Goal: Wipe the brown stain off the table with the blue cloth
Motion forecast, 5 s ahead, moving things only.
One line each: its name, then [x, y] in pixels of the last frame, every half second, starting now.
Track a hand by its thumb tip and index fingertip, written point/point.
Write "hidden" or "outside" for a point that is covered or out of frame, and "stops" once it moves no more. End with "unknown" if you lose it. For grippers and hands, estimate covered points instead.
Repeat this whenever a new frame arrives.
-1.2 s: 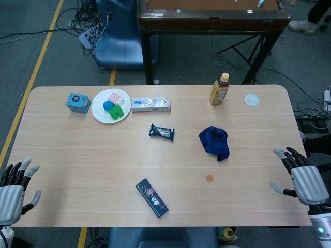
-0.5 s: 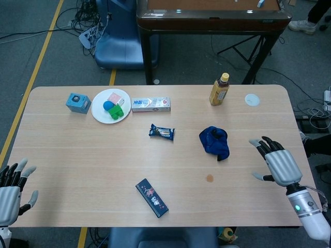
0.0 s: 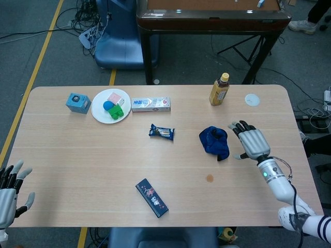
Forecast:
blue cloth: [215, 142] [215, 142] [215, 143] [212, 153] [209, 171] [209, 184] [212, 169] [210, 178] [210, 178] [211, 169] [209, 153]
right robot hand: [234, 156]/[229, 126] [220, 151]/[215, 125] [214, 149]/[211, 130] [211, 157]/[208, 141] [209, 174]/[205, 158] [210, 187]/[203, 171] [211, 172]/[206, 156] [210, 182]/[203, 166] [209, 181]/[203, 166] [210, 170]/[204, 155] [207, 155]/[203, 140]

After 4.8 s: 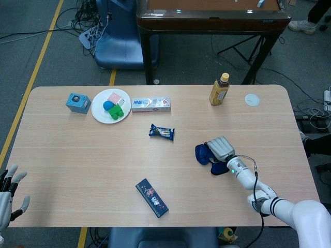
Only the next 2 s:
blue cloth: [212, 158] [203, 147] [208, 140] stops
right robot hand: [210, 159]/[205, 144] [202, 150]/[199, 134] [209, 145]/[206, 126] [218, 146]/[214, 118] [247, 157]/[245, 123]

